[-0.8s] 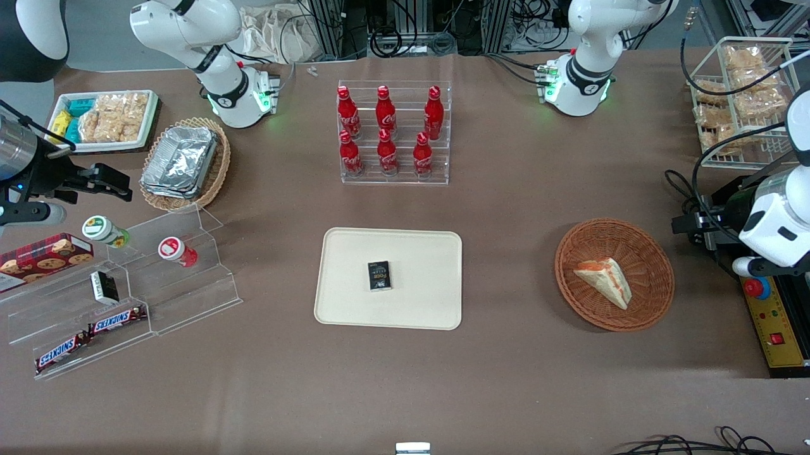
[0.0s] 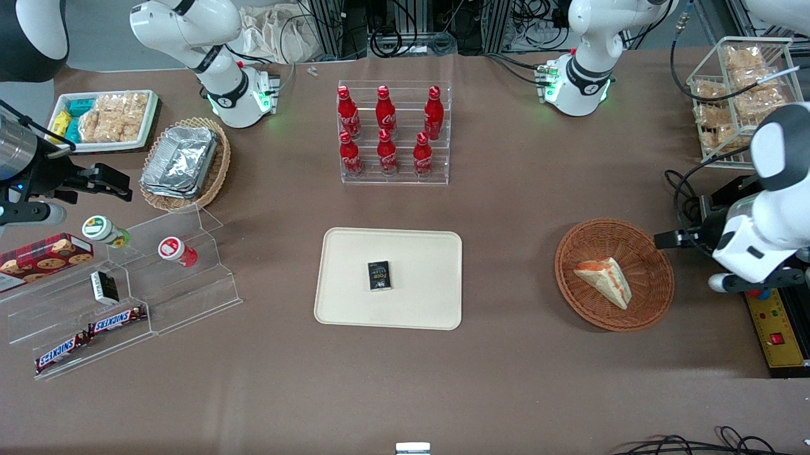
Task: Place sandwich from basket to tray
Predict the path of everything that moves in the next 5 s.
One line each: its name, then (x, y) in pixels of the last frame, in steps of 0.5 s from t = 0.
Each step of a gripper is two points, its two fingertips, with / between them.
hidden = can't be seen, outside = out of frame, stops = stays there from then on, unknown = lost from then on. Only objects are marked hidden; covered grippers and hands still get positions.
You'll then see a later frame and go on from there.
triangular sandwich: (606, 281) (606, 281) (606, 281) (606, 281) (606, 281) (606, 281) (618, 270) (632, 256) (642, 236) (609, 234) (541, 251)
gripper: (657, 249)/(700, 244) (630, 272)/(664, 256) (614, 287)/(637, 263) (603, 290)/(623, 265) (600, 288)/(619, 265) (603, 291)/(622, 268) (610, 283)/(618, 273) (638, 258)/(642, 253) (649, 236)/(655, 232) (596, 222)/(603, 220) (500, 232)/(506, 233)

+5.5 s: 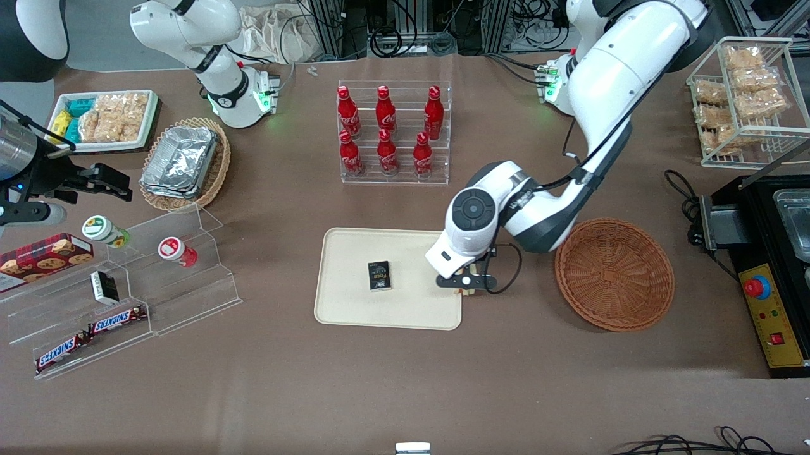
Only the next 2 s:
triangular sandwich: (467, 269) (447, 269) stops
gripper: (461, 262)/(467, 262) (442, 265)/(448, 265) (436, 267)/(460, 268) (453, 261)/(490, 261) (537, 249)/(582, 250)

